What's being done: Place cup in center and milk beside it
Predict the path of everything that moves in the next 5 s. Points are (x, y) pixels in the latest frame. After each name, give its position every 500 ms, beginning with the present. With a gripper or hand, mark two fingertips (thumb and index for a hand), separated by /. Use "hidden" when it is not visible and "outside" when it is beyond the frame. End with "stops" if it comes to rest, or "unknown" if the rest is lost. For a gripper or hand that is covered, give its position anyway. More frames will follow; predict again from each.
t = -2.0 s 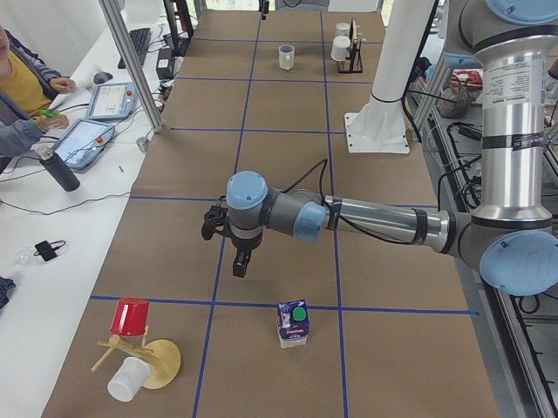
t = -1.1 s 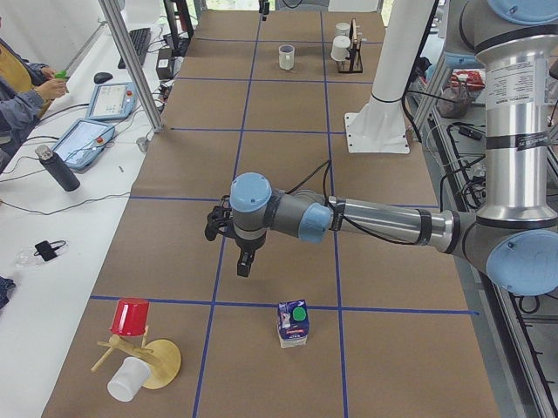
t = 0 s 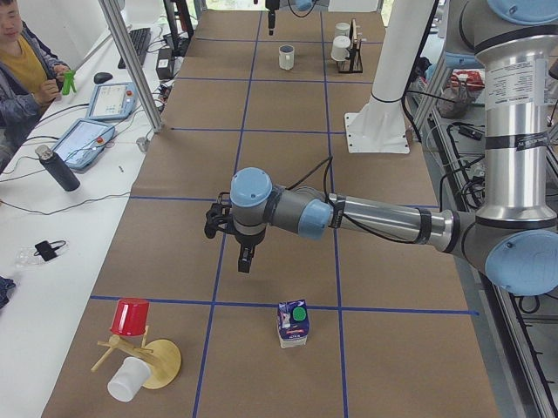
white mug: (286, 57) (286, 57) (286, 57) (283, 58) (279, 59) (276, 61) (275, 63) (274, 69) (271, 79) (270, 84) (269, 87)
hand on the left: (53, 82)/(58, 89) (57, 79)/(62, 85) (61, 77)/(66, 82) stops
robot's left gripper: (245, 268)/(252, 240) (245, 265)/(251, 237) (245, 265)/(251, 237) (246, 265)/(252, 237) (254, 281)/(260, 250) (284, 326)/(284, 292) (290, 334)/(285, 299) (290, 332)/(284, 298) (290, 328)/(282, 294) (290, 330)/(283, 296) (288, 333)/(281, 300)
robot's right gripper: (271, 36)/(270, 30) (286, 47)/(284, 40) (290, 53)/(288, 46) (289, 53)/(289, 51) (282, 52)/(282, 52) (275, 53)/(275, 53) (275, 53)/(275, 53) (273, 66)/(273, 65) (271, 73)/(271, 72) (271, 78)/(271, 77) (270, 80)/(270, 80)

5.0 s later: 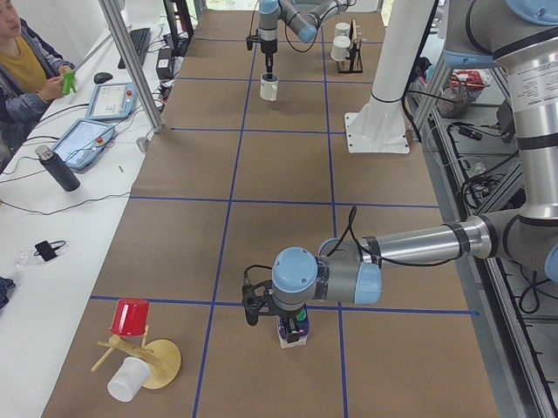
white mug: (269, 87) (260, 93) (252, 100) (243, 106) (238, 117) (237, 121) hidden hidden hidden hidden (236, 121)
blue milk carton with green cap: (293, 324) (293, 324) (293, 324) (293, 324) (292, 323) (291, 322) (266, 273) (236, 216) (223, 166) (237, 128) (253, 125)
robot's left gripper: (287, 333)/(281, 300) (287, 331)/(281, 302) (287, 330)/(282, 300) (289, 330)/(284, 302) (289, 326)/(285, 306) (288, 326)/(284, 305) (264, 307)/(262, 288) (213, 230)/(215, 215) (215, 155)/(217, 143) (230, 120)/(231, 111) (249, 118)/(249, 109)
robot's right gripper: (269, 81)/(269, 80) (257, 90)/(257, 89) (249, 93)/(249, 93) (244, 99)/(244, 98) (240, 108)/(240, 108) (240, 115)/(241, 112) (236, 108)/(238, 99) (241, 83)/(244, 76) (252, 66)/(253, 60) (256, 62)/(257, 55) (257, 62)/(258, 54)

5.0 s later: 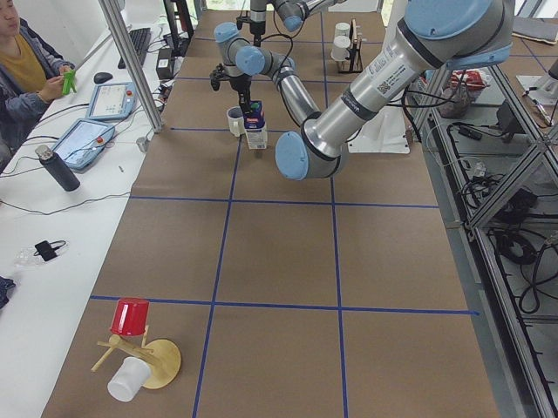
robot's left gripper: (249, 118)/(250, 109) (251, 118)/(252, 109) (249, 117)/(250, 102) (240, 134)/(241, 115) (231, 188)/(239, 168) (233, 227)/(244, 204) (231, 233)/(241, 210) (226, 234)/(236, 210) (226, 239)/(235, 215) stops
robot's right gripper: (257, 62)/(258, 54) (257, 62)/(258, 55) (257, 62)/(258, 54) (255, 55)/(257, 48) (260, 34)/(260, 27) (269, 25)/(268, 18) (269, 24)/(268, 17) (268, 25)/(267, 18) (269, 23)/(268, 16) stops

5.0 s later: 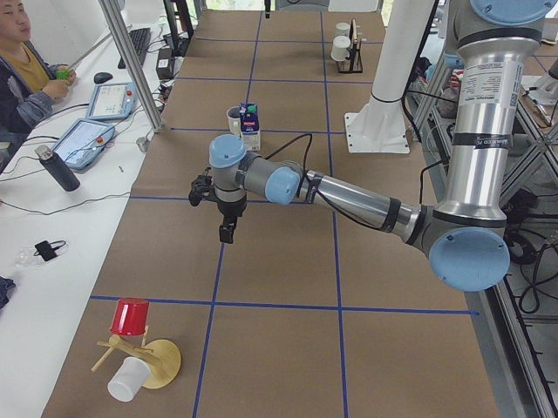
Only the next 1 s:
robot's left gripper: (229, 242)/(239, 218) (238, 252)/(246, 227) (246, 253)/(254, 227)

